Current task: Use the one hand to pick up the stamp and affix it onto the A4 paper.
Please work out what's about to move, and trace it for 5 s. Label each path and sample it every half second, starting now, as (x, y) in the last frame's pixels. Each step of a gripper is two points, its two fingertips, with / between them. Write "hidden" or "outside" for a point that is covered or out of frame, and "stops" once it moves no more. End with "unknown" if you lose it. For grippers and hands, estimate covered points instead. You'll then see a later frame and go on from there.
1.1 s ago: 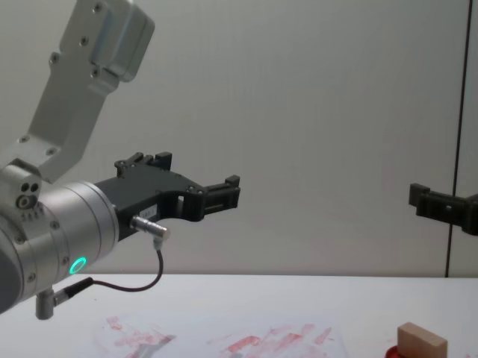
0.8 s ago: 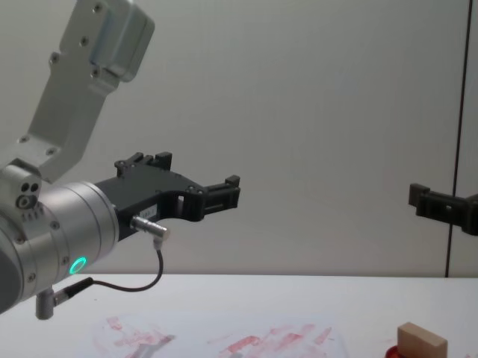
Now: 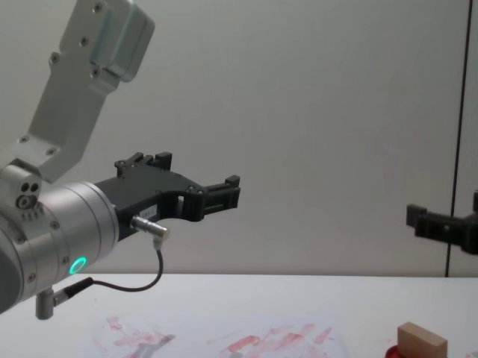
wooden block stamp: (422, 345) (422, 345) (422, 345) (422, 345) (422, 345) (417, 343) (389, 331) (362, 318) (341, 335) (335, 356) hidden
robot's right gripper: (408, 215)/(470, 201) (404, 265)/(460, 245) (396, 311)/(448, 286) (390, 342)/(439, 313) (391, 355)/(426, 333) (401, 350)/(413, 342) (384, 324)/(395, 316) (342, 310)/(353, 302) (321, 344)/(332, 335) outside outside

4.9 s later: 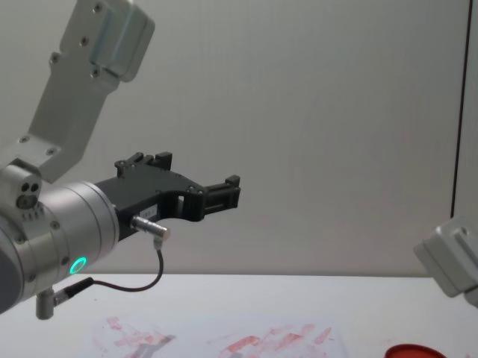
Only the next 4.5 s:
wooden block stamp: hidden hidden (333, 356) (351, 283) (391, 286) (416, 306) (422, 325) (423, 341) (423, 343) (423, 345)
robot's right gripper: outside outside outside (329, 286)/(341, 280) (369, 288)/(381, 281) (397, 311)/(408, 304) (401, 328)/(413, 321) (403, 346)/(414, 339) (389, 350)/(421, 332) (370, 306)/(421, 285)

